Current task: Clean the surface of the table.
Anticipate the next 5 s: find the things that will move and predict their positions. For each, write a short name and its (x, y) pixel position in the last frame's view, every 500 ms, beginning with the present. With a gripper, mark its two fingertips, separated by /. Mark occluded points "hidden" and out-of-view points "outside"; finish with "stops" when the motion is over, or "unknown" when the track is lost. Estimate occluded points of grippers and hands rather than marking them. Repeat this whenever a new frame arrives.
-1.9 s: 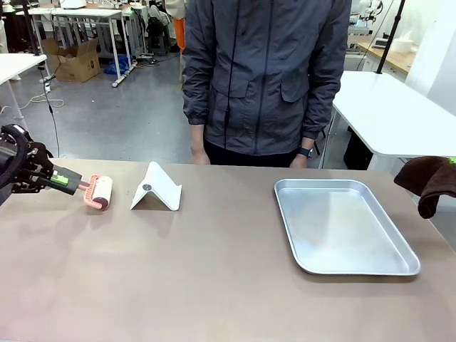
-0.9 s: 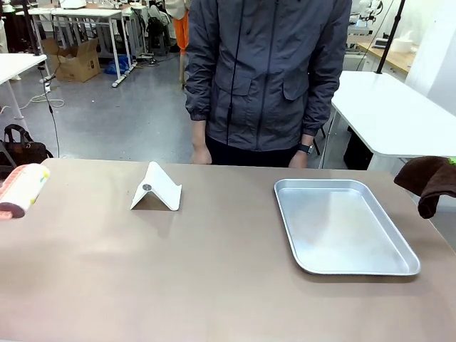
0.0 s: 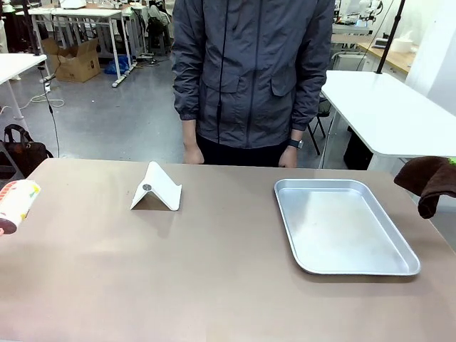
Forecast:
pink lint roller with black handle: (3, 206) (3, 206) (6, 200) (31, 172) (100, 128) (148, 135) (160, 151) (167, 166) (167, 166) (167, 169) (167, 173)
brown cloth: (429, 182) (429, 182) (424, 177) (387, 158) (303, 149) (250, 180) (240, 198) (238, 212) stops
robot's left gripper: outside outside outside outside (78, 116)/(77, 124) (139, 125)/(135, 130) (157, 148)/(152, 151) (159, 156)/(153, 159) (159, 157)/(153, 159) (159, 159)/(153, 162) (160, 166)/(154, 169)
robot's right gripper: (449, 164)/(451, 162) (449, 164)/(451, 162) (449, 164)/(451, 161) (399, 134)/(400, 132) (307, 124)/(308, 122) (247, 161)/(247, 159) (240, 193)/(240, 192) (246, 199)/(245, 198) (246, 199)/(245, 198) (247, 199)/(246, 198) (243, 202)/(241, 201)

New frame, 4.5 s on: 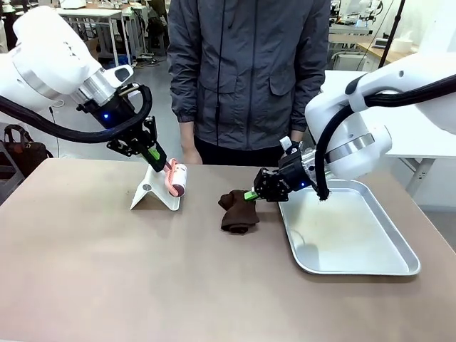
pink lint roller with black handle: (167, 169) (167, 173) (167, 177) (167, 177) (167, 179) (168, 179) (177, 184) (187, 189) (192, 192) stops
robot's left gripper: (159, 159)/(153, 162) (160, 166)/(154, 169) (160, 167)/(154, 170) (160, 168)/(155, 170) (159, 170)/(154, 172) (163, 167)/(144, 175) (163, 166)/(138, 176) (162, 163)/(133, 175) (160, 163)/(132, 175) (132, 170)/(109, 185) (68, 195)/(73, 212)
robot's right gripper: (247, 199)/(246, 198) (243, 202)/(241, 201) (239, 204)/(238, 203) (237, 206)/(236, 205) (237, 207)/(236, 206) (243, 209)/(232, 199) (245, 210)/(230, 197) (248, 212)/(230, 195) (252, 209)/(234, 193) (282, 206)/(266, 187) (317, 215)/(317, 189)

